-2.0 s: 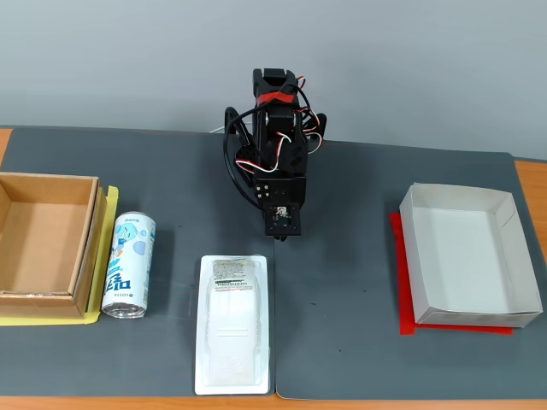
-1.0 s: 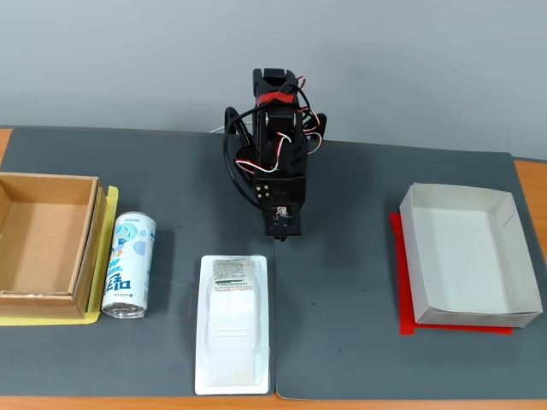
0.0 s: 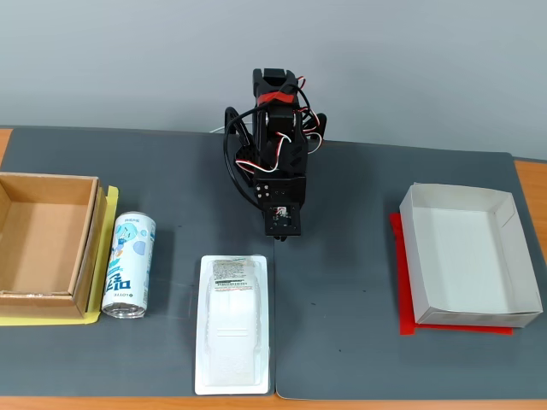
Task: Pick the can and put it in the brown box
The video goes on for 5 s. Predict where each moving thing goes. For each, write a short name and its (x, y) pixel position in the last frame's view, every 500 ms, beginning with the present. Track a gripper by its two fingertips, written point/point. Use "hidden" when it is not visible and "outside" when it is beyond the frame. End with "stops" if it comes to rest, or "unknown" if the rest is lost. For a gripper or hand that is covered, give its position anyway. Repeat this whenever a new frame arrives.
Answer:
gripper: (281, 242)/(280, 242) (281, 242)/(280, 242) (281, 242)/(281, 242) (287, 241)/(287, 241) (277, 232)/(276, 232) (223, 217)/(222, 217) (152, 210)/(152, 210) (145, 222)/(110, 211) (149, 233)/(93, 220) (154, 251)/(100, 238) (168, 260)/(114, 252)

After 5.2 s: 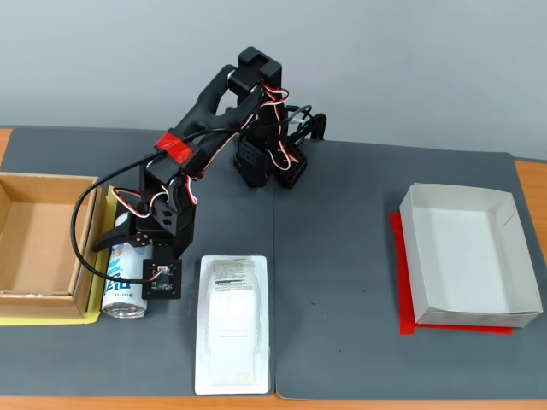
white and blue drink can: (129, 265) (129, 265) (129, 265) (129, 265) (142, 265) (147, 265) (140, 257) (112, 225) (67, 194) (37, 198) (30, 211)
gripper: (166, 265)/(113, 257) (171, 269)/(119, 262) (167, 275)/(115, 268) (167, 275)/(115, 268) (165, 278)/(133, 273) (162, 279)/(141, 276) (157, 277)/(135, 271) (117, 242)/(92, 235) (72, 194)/(48, 186) (44, 216)/(19, 207) (38, 230)/(13, 222)

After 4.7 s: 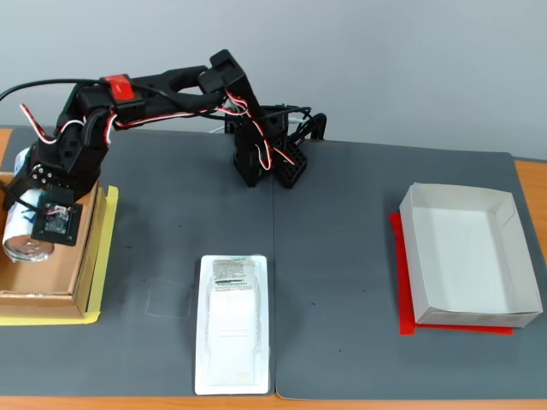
white and blue drink can: (32, 205) (28, 214) (26, 241) (32, 240) (39, 239) stops
gripper: (40, 222)/(16, 214) (37, 230)/(12, 222) (37, 229)/(1, 213) (77, 224)/(76, 224) (180, 208)/(180, 208) (280, 191)/(279, 191) (293, 230)/(292, 230) (278, 253)/(277, 253) (275, 244)/(275, 244) stops

